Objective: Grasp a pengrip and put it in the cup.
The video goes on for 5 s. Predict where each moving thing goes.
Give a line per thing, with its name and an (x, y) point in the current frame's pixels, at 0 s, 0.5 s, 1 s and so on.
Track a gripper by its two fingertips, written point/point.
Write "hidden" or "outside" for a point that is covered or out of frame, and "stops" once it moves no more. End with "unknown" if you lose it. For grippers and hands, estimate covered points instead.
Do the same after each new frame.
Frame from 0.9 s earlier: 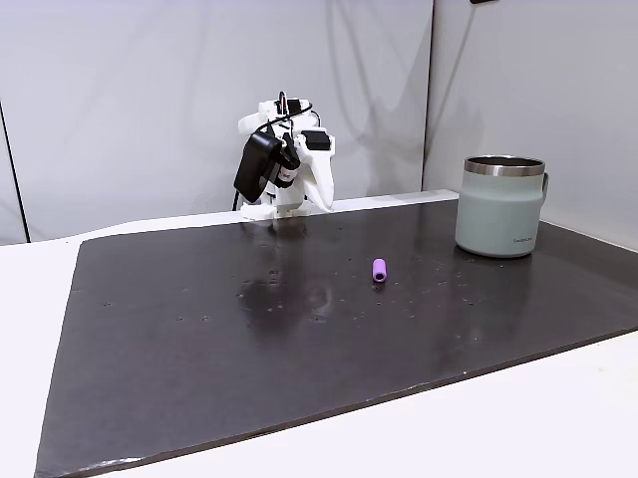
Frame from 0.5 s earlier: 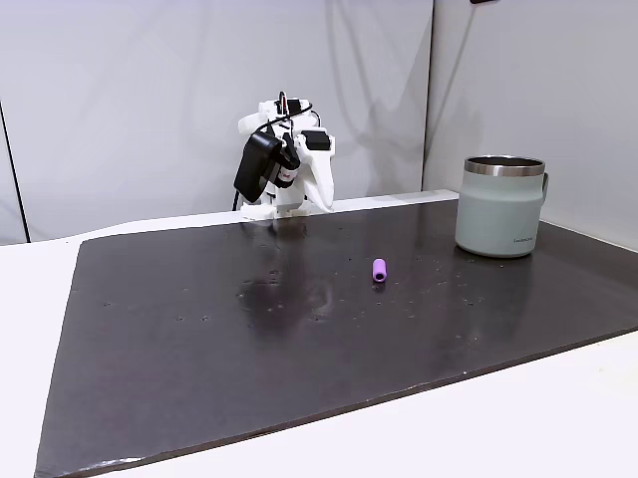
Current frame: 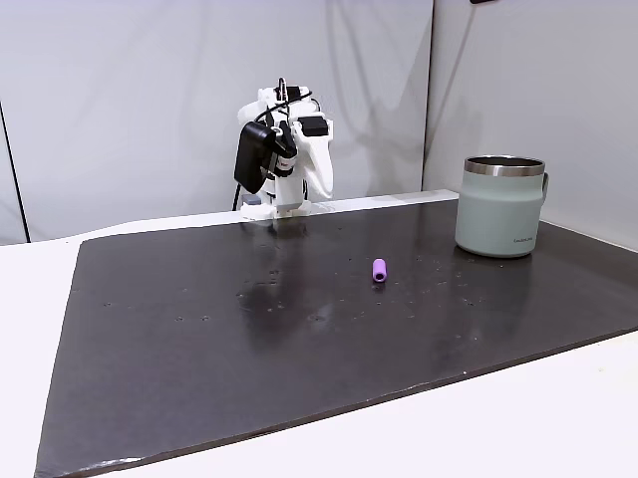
purple pen grip: (379, 270) (379, 270) (379, 270) (379, 270) (379, 270) (379, 270) (379, 270) (379, 270) (378, 268) (376, 255) (397, 212)
white robot gripper: (327, 197)/(330, 196) (331, 209)/(334, 208) (352, 233)/(356, 232) (366, 243)/(373, 242) (366, 239)/(379, 237) (364, 234)/(386, 230) (361, 241)/(397, 235) (361, 256)/(400, 251) (359, 269)/(394, 266) (364, 258)/(384, 254) (390, 218)/(401, 213)

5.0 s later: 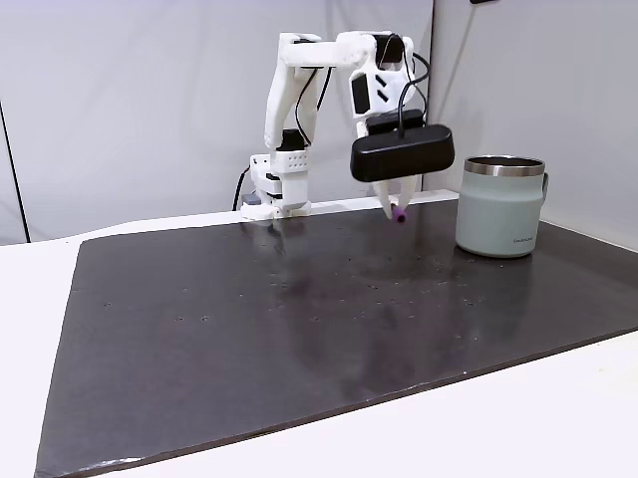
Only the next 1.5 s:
purple pen grip: (397, 212) (477, 143) (508, 130) (514, 159)
white robot gripper: (390, 218)/(401, 213) (470, 149)/(481, 143) (501, 137)/(512, 130) (504, 137)/(533, 122)

